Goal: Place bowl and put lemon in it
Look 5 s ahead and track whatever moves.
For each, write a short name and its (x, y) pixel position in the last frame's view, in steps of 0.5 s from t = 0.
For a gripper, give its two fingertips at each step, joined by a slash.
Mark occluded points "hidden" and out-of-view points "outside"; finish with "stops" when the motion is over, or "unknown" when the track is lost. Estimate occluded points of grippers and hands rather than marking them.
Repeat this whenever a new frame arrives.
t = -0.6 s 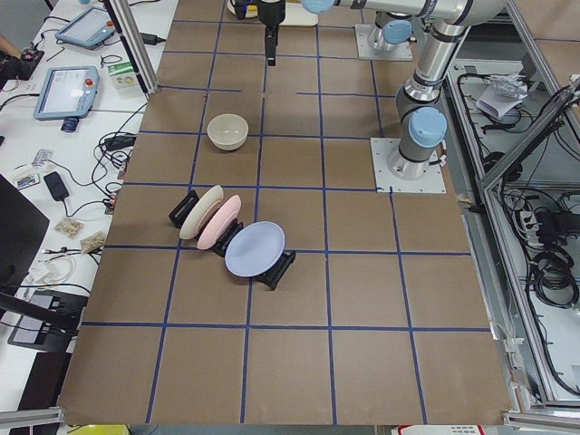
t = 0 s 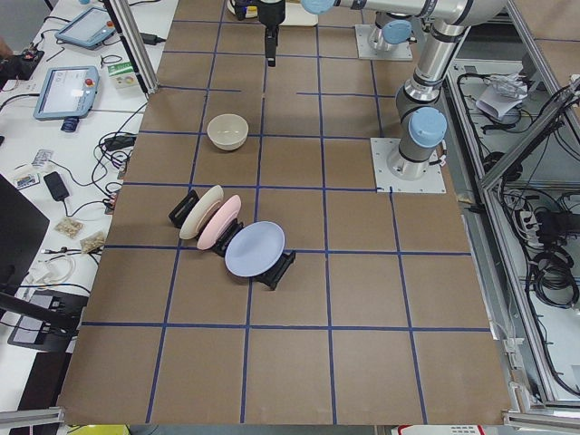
cream bowl: (227, 131) (227, 131) (227, 131) (227, 131) (227, 131) (227, 131) (228, 128) (239, 107) (250, 86) (254, 85) (258, 85)
left gripper: (272, 67)/(271, 63) (254, 94)/(253, 88) (235, 121)/(234, 114) (221, 143)/(220, 136) (220, 150)/(218, 144) (221, 149)/(219, 144) (224, 145)/(221, 140) (236, 124)/(235, 118) (249, 103)/(248, 97) (253, 103)/(252, 96) (258, 104)/(257, 97)

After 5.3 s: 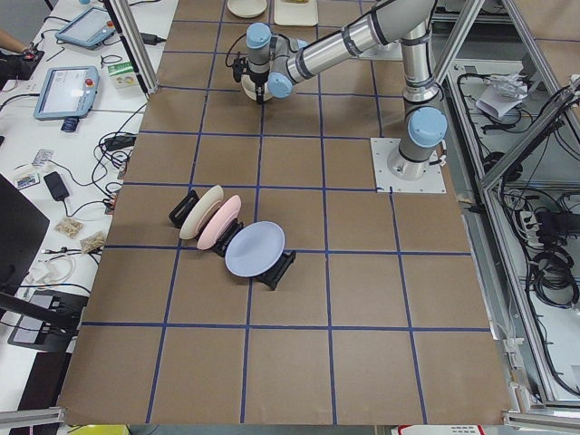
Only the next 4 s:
yellow lemon: hidden hidden (259, 21) (259, 43) (258, 64) (259, 80) (259, 84) stops
left gripper: (260, 104)/(259, 97) (255, 93)/(253, 86) (252, 84)/(250, 77) (255, 82)/(254, 75) (259, 79)/(258, 72) stops
right gripper: outside outside (257, 26)/(257, 19) (257, 46)/(257, 39) (257, 67)/(256, 60) (257, 80)/(256, 73) (257, 74)/(257, 67) stops

